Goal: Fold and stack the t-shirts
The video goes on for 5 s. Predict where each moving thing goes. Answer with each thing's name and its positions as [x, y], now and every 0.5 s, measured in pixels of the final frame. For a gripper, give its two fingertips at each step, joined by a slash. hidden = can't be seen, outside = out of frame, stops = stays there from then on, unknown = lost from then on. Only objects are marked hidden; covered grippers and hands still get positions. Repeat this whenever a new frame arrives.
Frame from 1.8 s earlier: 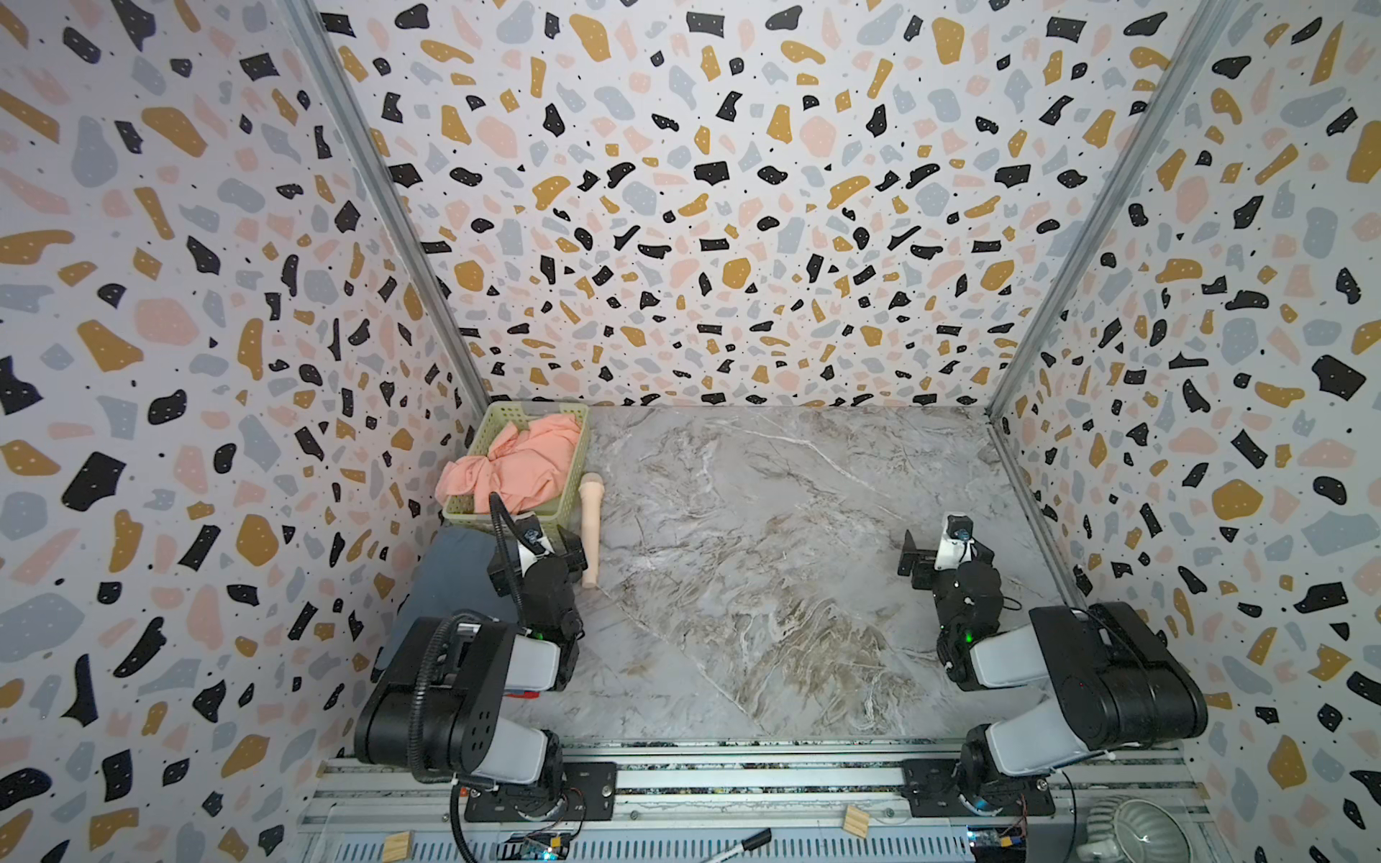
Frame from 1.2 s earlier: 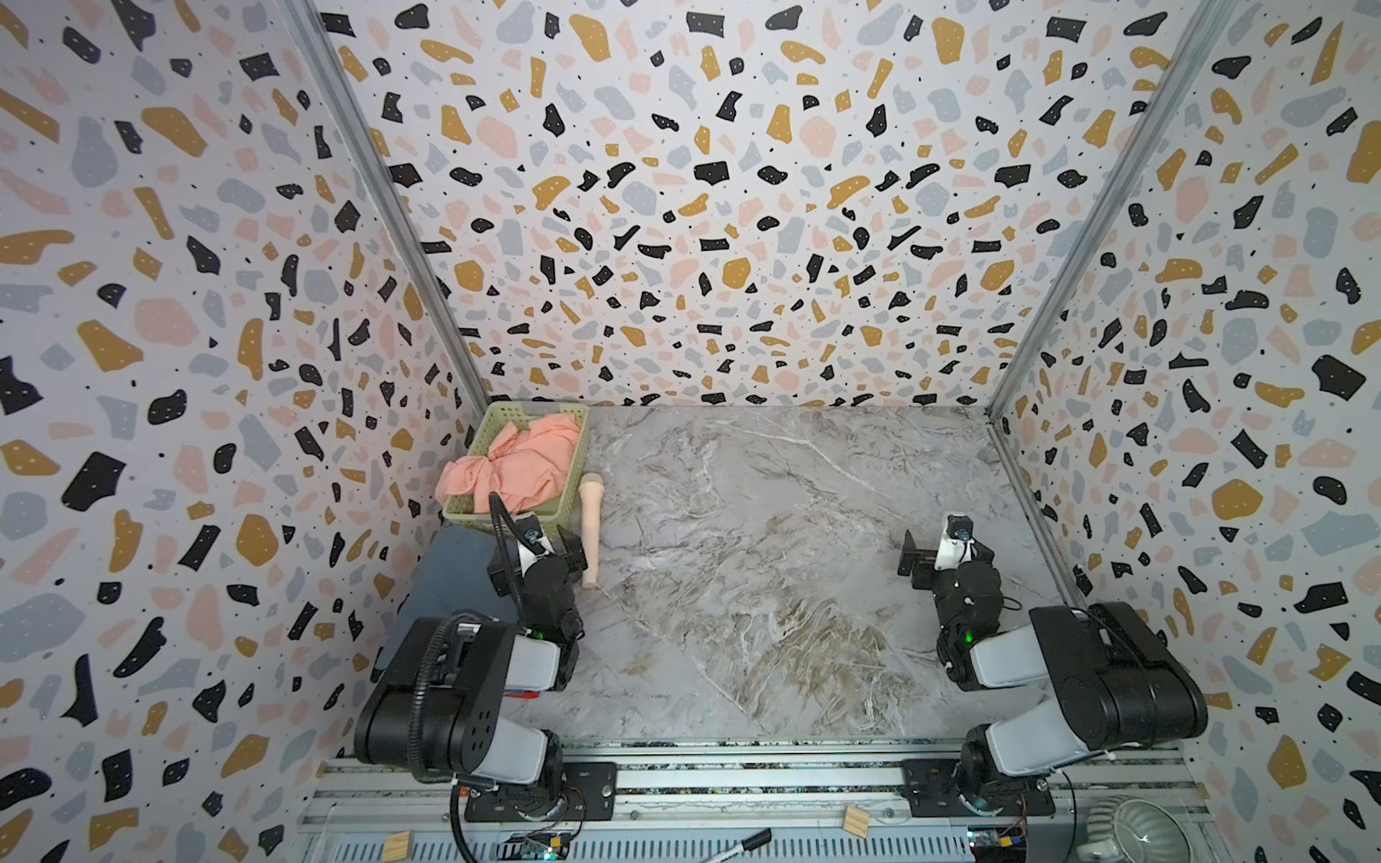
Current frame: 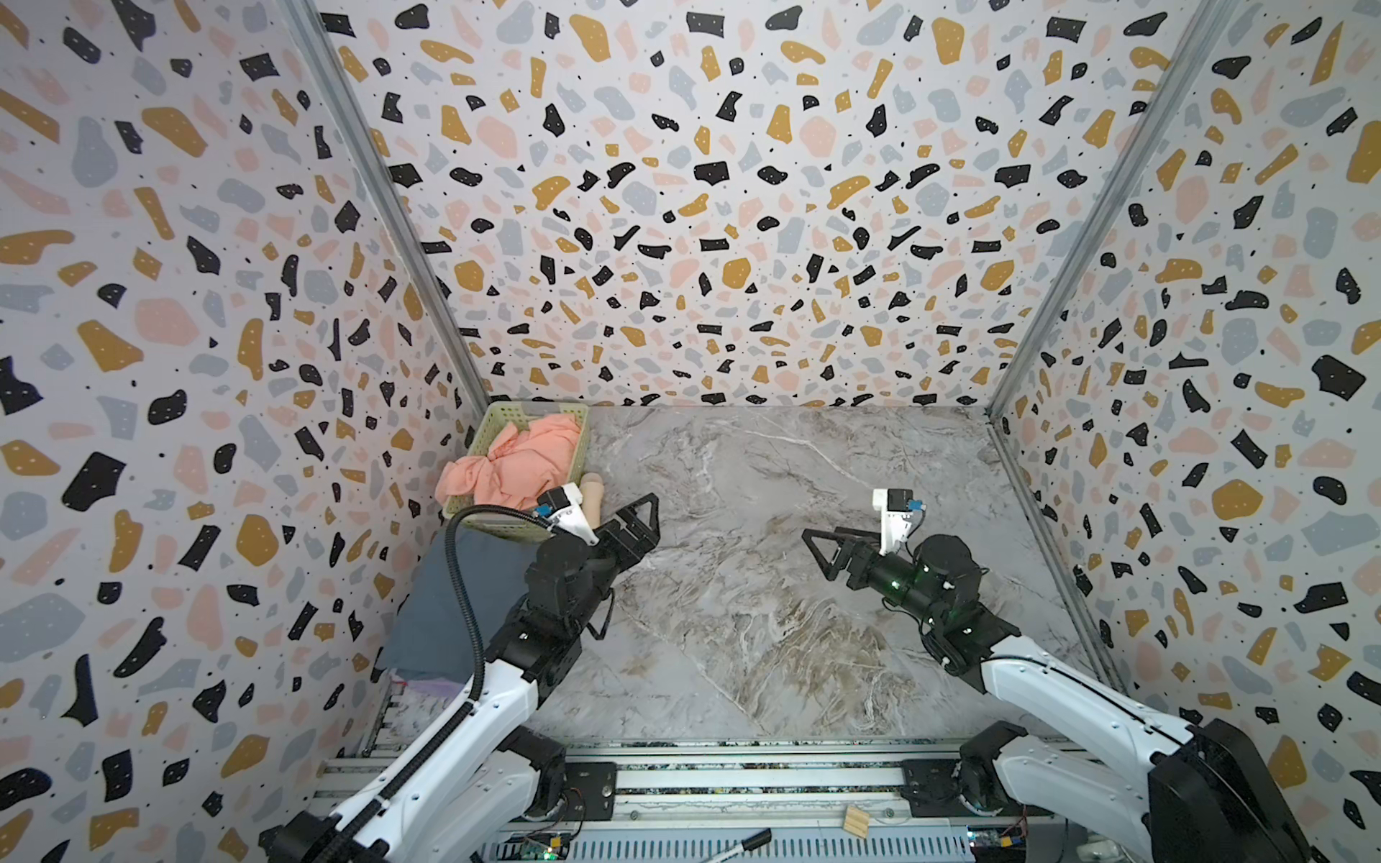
pink printed t-shirt: [514, 464] [514, 464] [514, 464] [524, 451] [611, 395] [714, 453] [766, 529] [766, 529] [764, 528] [757, 526] [751, 524]
robot's left gripper: [618, 520]/[652, 497] [514, 467]/[563, 440] [507, 478]/[541, 458] [531, 467]/[531, 467] [593, 304]/[593, 304] [673, 376]/[698, 372] [639, 463]/[675, 456] [662, 532]/[697, 527] [663, 530]/[698, 525] [671, 530]/[700, 526] [692, 459]/[692, 459]
robot's right gripper: [807, 533]/[834, 532] [850, 496]/[896, 499] [873, 502]/[924, 509] [874, 505]/[925, 513] [873, 502]/[924, 508] [875, 504]/[927, 509] [850, 521]/[899, 522] [828, 552]/[874, 550] [787, 611]/[829, 592] [786, 612]/[798, 605] [801, 513]/[804, 511]

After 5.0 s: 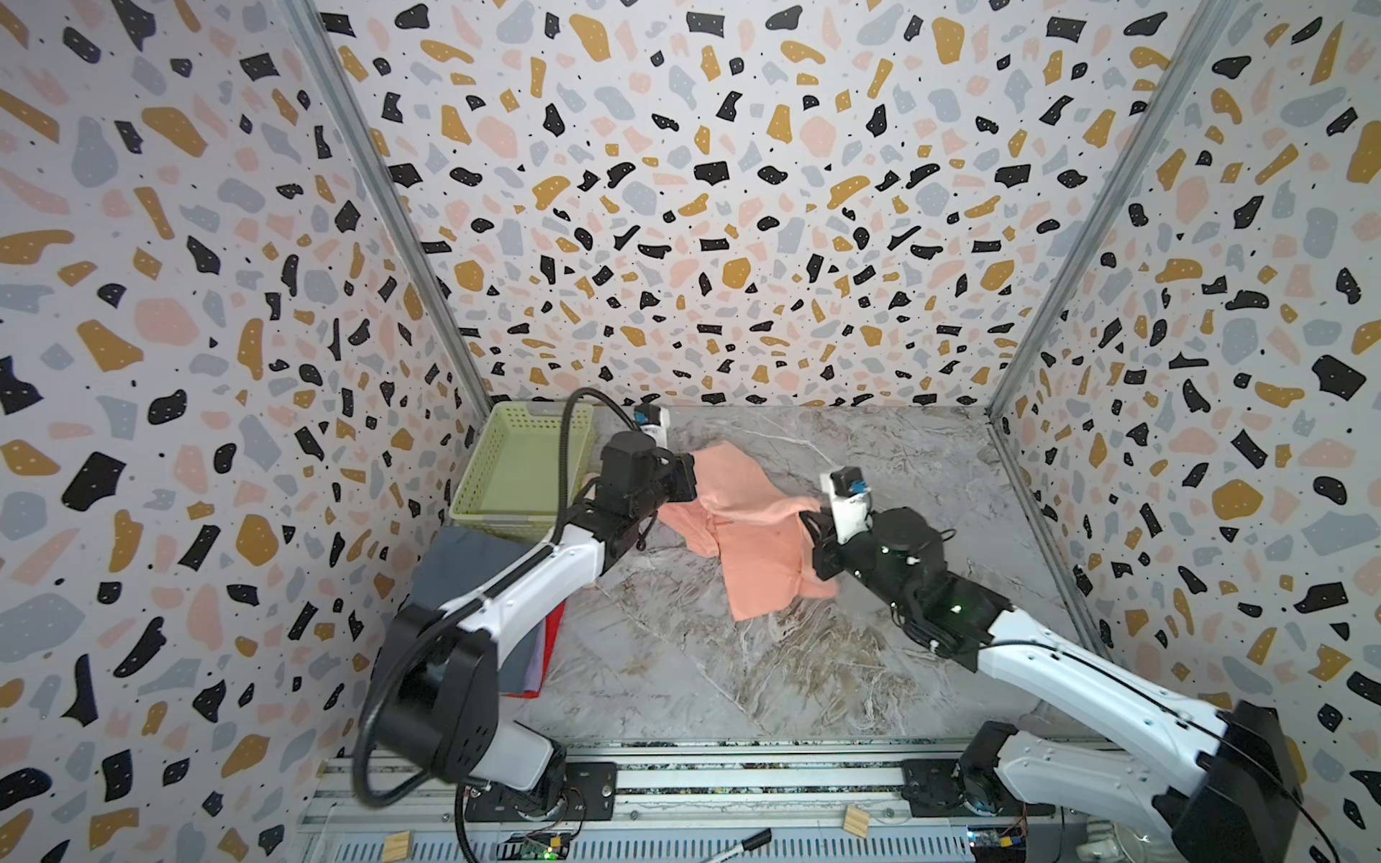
pink printed t-shirt: [751, 524] [753, 509] [765, 528] [775, 539] [775, 539] [775, 539] [775, 539] [775, 539] [775, 539] [776, 531] [792, 485]
robot's left gripper: [692, 459]/[692, 459] [668, 364]/[668, 364] [691, 420]/[719, 420] [677, 507]/[706, 510] [699, 571]/[727, 575] [704, 570]/[720, 572] [714, 554]/[714, 554] [698, 507]/[699, 507] [682, 493]/[682, 493] [644, 467]/[644, 467] [568, 389]/[568, 389]
robot's right gripper: [801, 513]/[804, 511] [853, 442]/[856, 440] [874, 478]/[906, 480] [848, 519]/[877, 522] [833, 528]/[863, 533] [818, 517]/[846, 522] [802, 532]/[831, 535] [802, 542]/[829, 544] [816, 539]/[816, 539] [851, 458]/[851, 458] [1027, 305]/[1027, 305]

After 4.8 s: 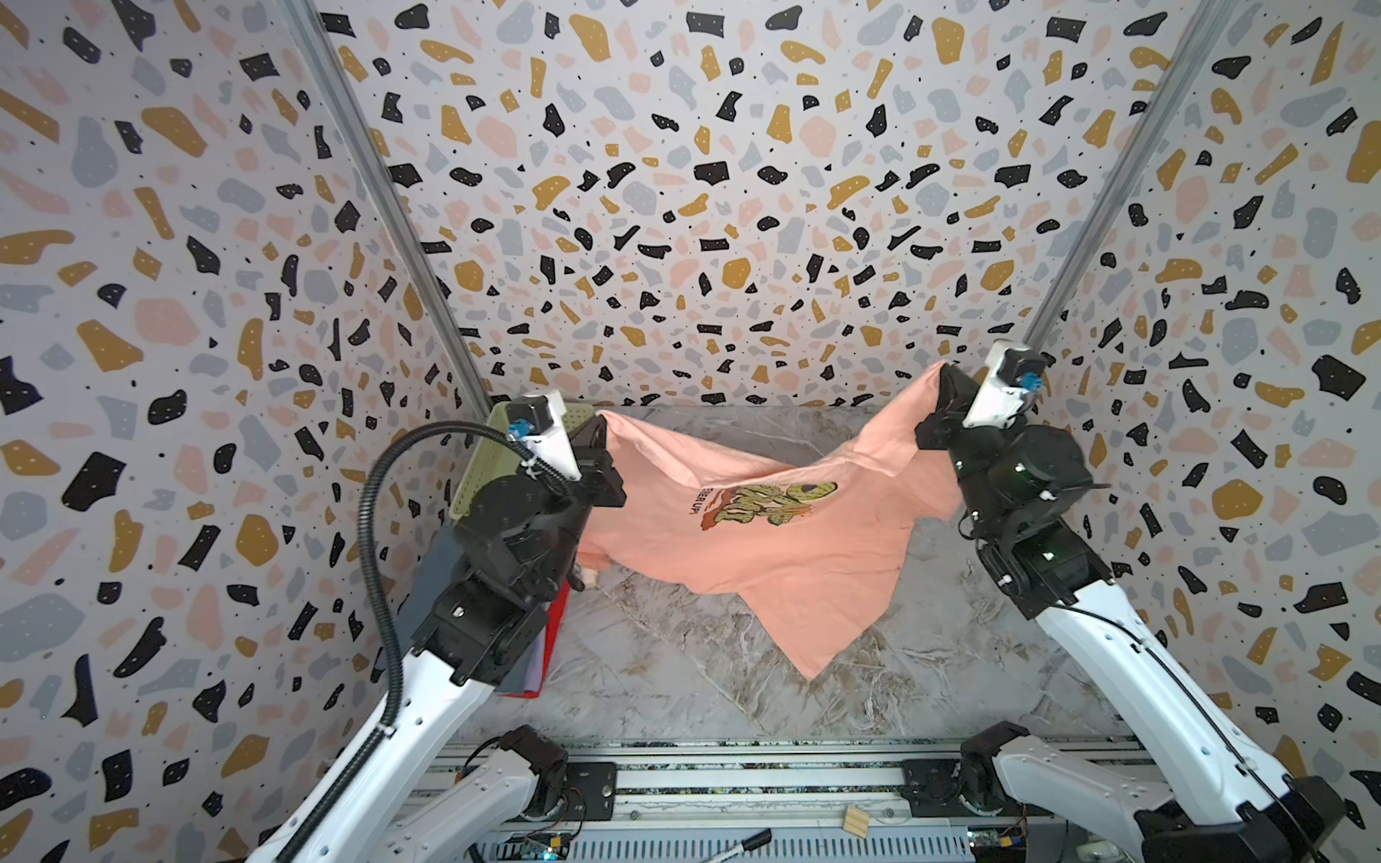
pink printed t-shirt: [779, 518] [812, 497] [846, 516] [830, 552] [826, 561] [826, 561] [816, 542] [806, 524] [798, 509] stops
robot's left gripper: [601, 418]/[601, 418] [558, 376]/[558, 376] [640, 407]/[640, 407] [640, 411]/[673, 406] [636, 441]/[686, 432] [683, 552]/[729, 545] [680, 559]/[723, 548] [660, 496]/[703, 487] [627, 530]/[672, 519] [622, 606]/[660, 597] [650, 590]/[655, 589]
robot's right gripper: [942, 368]/[942, 368] [1141, 197]/[1141, 197] [1006, 238]/[1006, 238] [879, 359]/[915, 356] [900, 369]/[945, 370] [894, 505]/[934, 517] [876, 538]/[911, 555] [849, 500]/[877, 515] [889, 515]/[924, 535] [916, 585]/[956, 613] [917, 615]/[956, 645]

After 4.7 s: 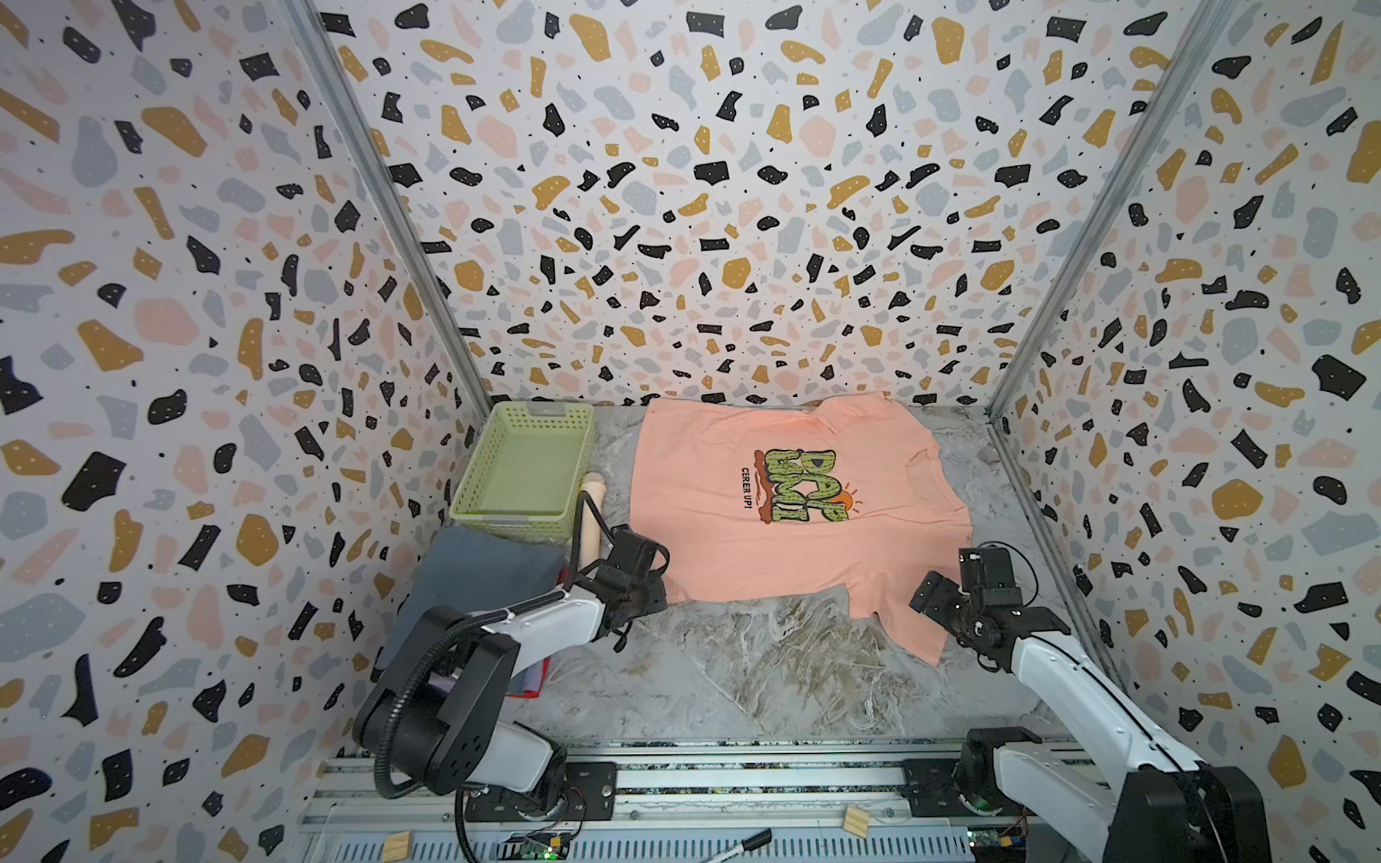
pink printed t-shirt: [798, 509] [798, 509] [799, 507] [795, 490] [883, 486] [880, 526] [839, 431] [823, 422] [810, 504] [802, 525] [799, 530]
robot's left gripper: [638, 597]/[659, 591] [655, 582]/[655, 582] [660, 569]/[660, 569] [653, 541]/[653, 541] [594, 442]/[595, 442] [641, 391]/[641, 391] [652, 334]/[652, 334] [633, 401]/[633, 401] [644, 596]/[644, 596] [633, 619]/[633, 619] [597, 616]/[615, 608]
robot's right gripper: [919, 592]/[960, 621] [913, 625]/[948, 652] [904, 630]/[912, 635] [937, 542]/[937, 542] [1080, 363]/[1080, 363] [1041, 246]/[1041, 246] [994, 230]/[994, 230] [1066, 355]/[1066, 355] [943, 586]/[943, 586] [937, 598]/[937, 598] [938, 590]/[967, 610]

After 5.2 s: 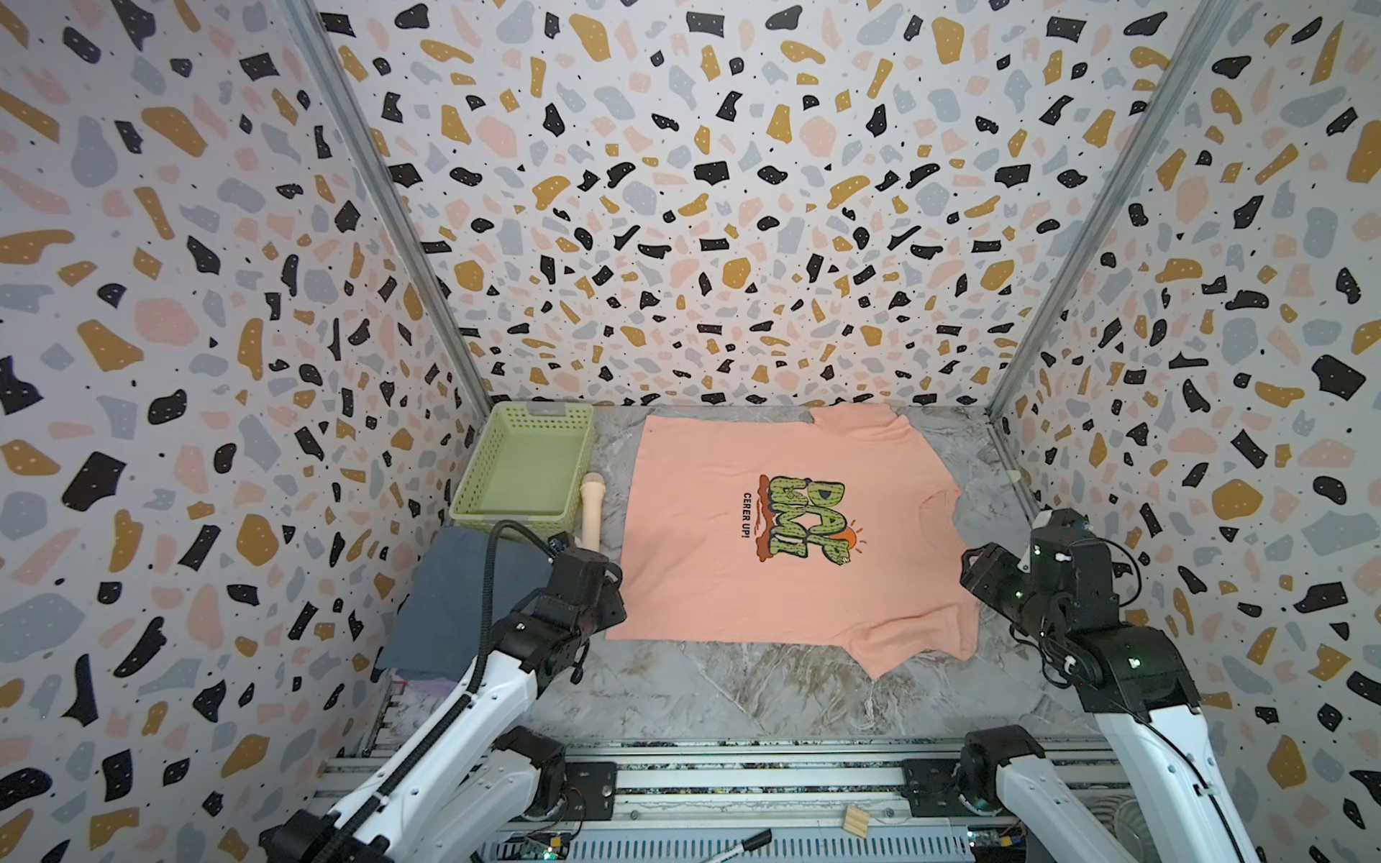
robot's left gripper: [594, 601]/[616, 592] [637, 568]/[670, 561] [641, 545]/[677, 540] [629, 525]/[668, 519] [634, 529]/[673, 523] [642, 530]/[680, 525] [645, 531]/[683, 525] stops
robot's right gripper: [960, 554]/[988, 575] [850, 644]/[885, 651] [840, 663]/[876, 667] [803, 663]/[836, 665] [825, 596]/[860, 600] [835, 663]/[874, 667] [803, 596]/[837, 599] [827, 653]/[874, 659] [784, 642]/[826, 646] [815, 661]/[862, 664] [792, 682]/[836, 683]

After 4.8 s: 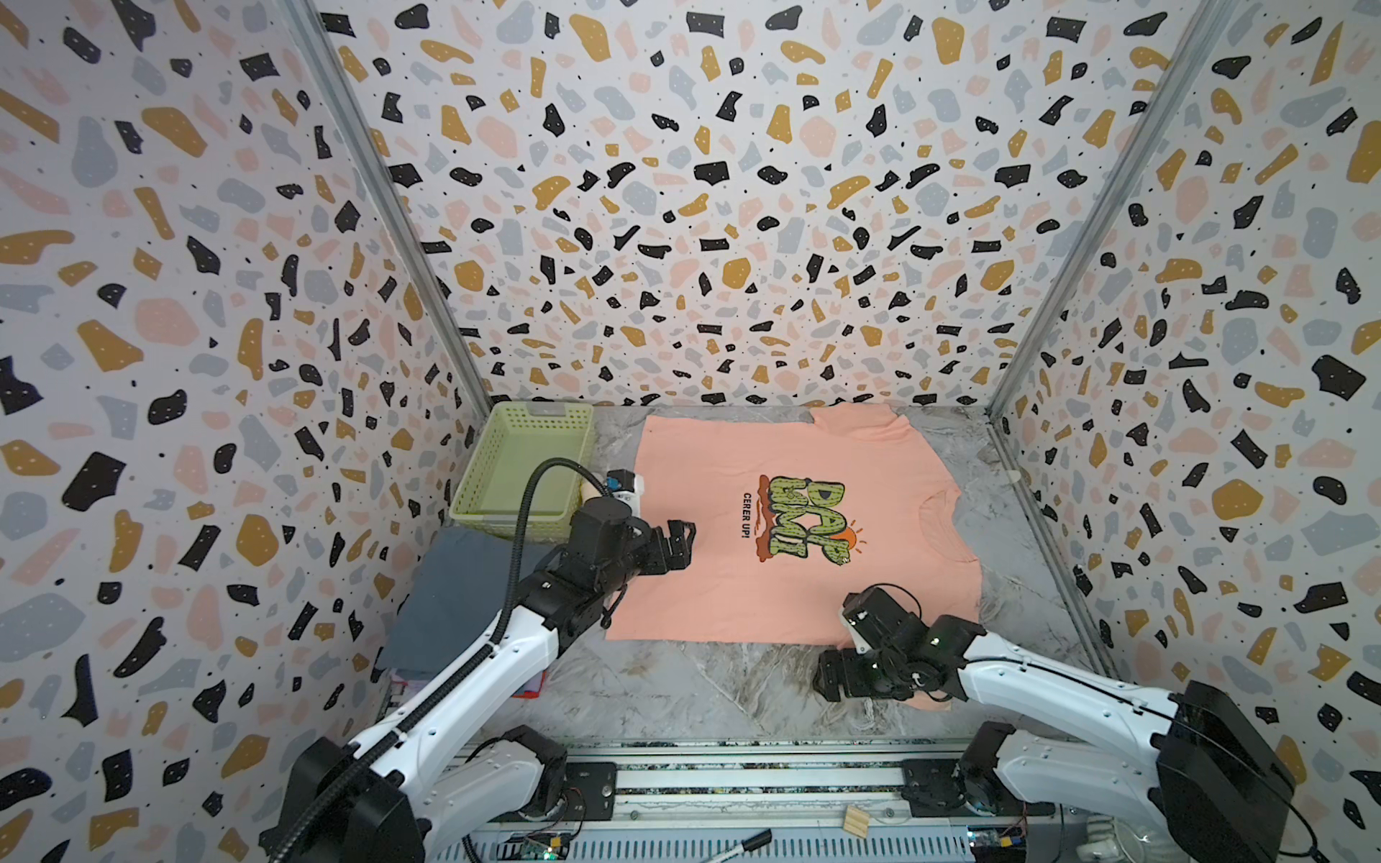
pink printed t-shirt: [801, 539] [803, 544] [803, 544] [803, 552] [804, 571] [805, 589] stops
robot's left gripper: [643, 532]/[693, 528] [641, 530]/[691, 526] [666, 509]/[715, 507] [687, 480]/[731, 476] [672, 499]/[713, 493] [659, 536]/[699, 529] [660, 455]/[700, 450] [640, 454]/[675, 448] [658, 446]/[669, 444] stops
robot's right gripper: [815, 685]/[863, 686] [783, 637]/[828, 636] [827, 504]/[873, 510] [843, 452]/[879, 461] [844, 487]/[877, 497] [861, 528]/[898, 537] [885, 420]/[925, 428] [886, 426]/[921, 434] [879, 411]/[910, 417] [859, 426]/[881, 426] [872, 426]/[873, 426]

